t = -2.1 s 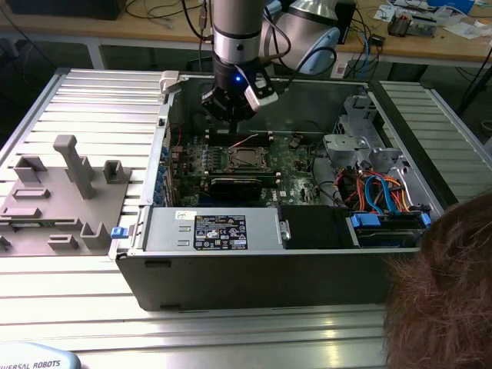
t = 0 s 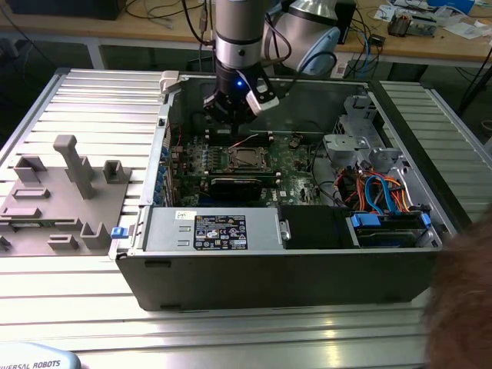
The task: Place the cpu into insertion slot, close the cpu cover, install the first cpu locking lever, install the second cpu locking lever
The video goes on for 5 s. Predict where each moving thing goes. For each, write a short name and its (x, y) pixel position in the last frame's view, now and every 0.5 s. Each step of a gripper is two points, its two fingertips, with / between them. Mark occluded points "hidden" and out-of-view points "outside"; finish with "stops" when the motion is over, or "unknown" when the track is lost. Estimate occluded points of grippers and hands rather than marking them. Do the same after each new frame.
gripper: (234, 135)/(233, 135) (235, 136)/(234, 136) (235, 137)/(235, 137) (237, 138)/(236, 138) (238, 138)/(237, 138) (239, 138)/(239, 138) (240, 138)/(240, 138) (241, 139)/(241, 139) (243, 139)/(242, 139) stops

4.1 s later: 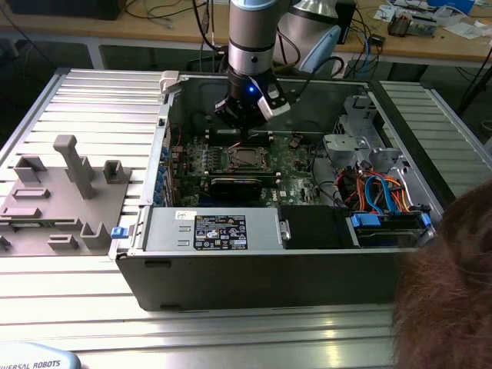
gripper: (243, 139)/(243, 139) (244, 139)/(244, 139) (245, 140)/(245, 140) (243, 140)/(243, 140) (242, 139)/(242, 139) (242, 139)/(242, 139) (243, 140)/(243, 140) (245, 142)/(245, 142) (247, 145)/(247, 145) stops

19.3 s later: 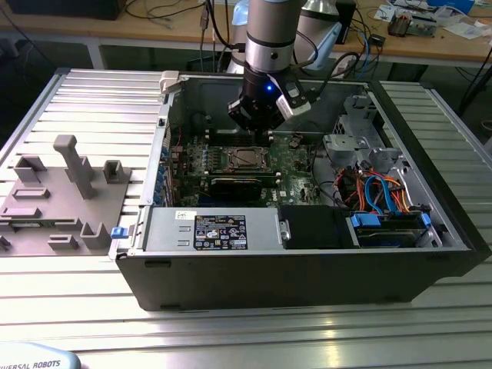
gripper: (257, 142)/(256, 142) (257, 143)/(257, 143) (257, 139)/(256, 139) (257, 140)/(257, 140) (257, 143)/(257, 143) (257, 145)/(257, 145) (258, 147)/(257, 147) (258, 148)/(258, 148) (258, 152)/(258, 152) (258, 153)/(258, 153) (258, 156)/(258, 156)

